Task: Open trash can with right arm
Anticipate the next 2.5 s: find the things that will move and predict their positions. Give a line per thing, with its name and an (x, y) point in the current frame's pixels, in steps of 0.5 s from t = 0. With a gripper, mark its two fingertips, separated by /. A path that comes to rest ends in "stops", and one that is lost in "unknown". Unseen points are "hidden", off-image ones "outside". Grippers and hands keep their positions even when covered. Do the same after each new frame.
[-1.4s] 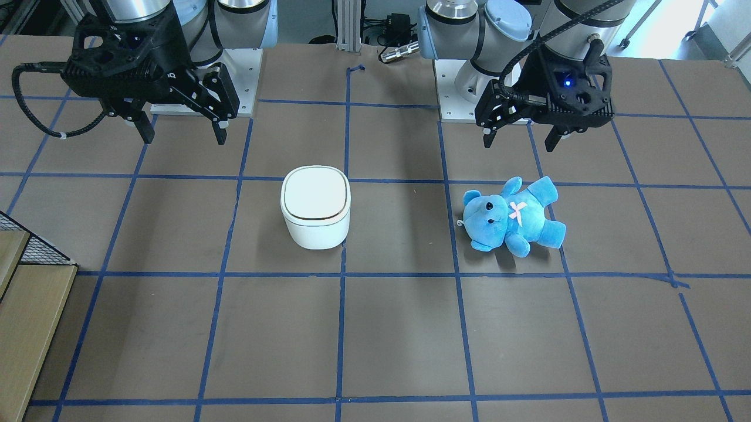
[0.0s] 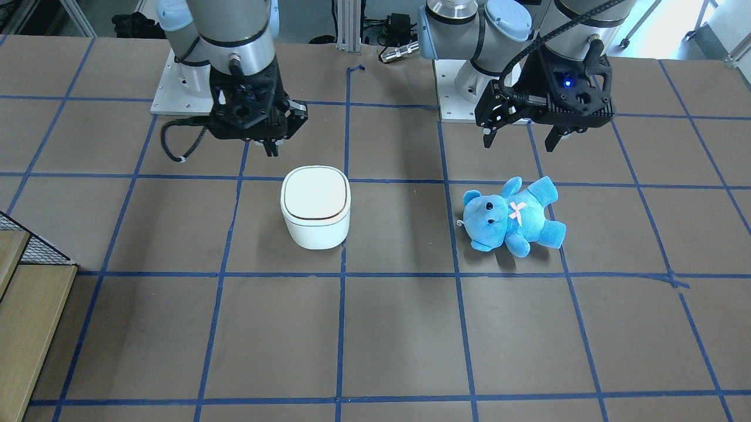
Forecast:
white trash can lid: (315, 192) (315, 192) (315, 192) (319, 188) (324, 183) (329, 179)
left gripper: (271, 156)/(275, 156) (286, 171)/(290, 171) (302, 185)/(305, 185) (248, 177)/(275, 175) (194, 168)/(244, 166) (148, 161)/(218, 157)

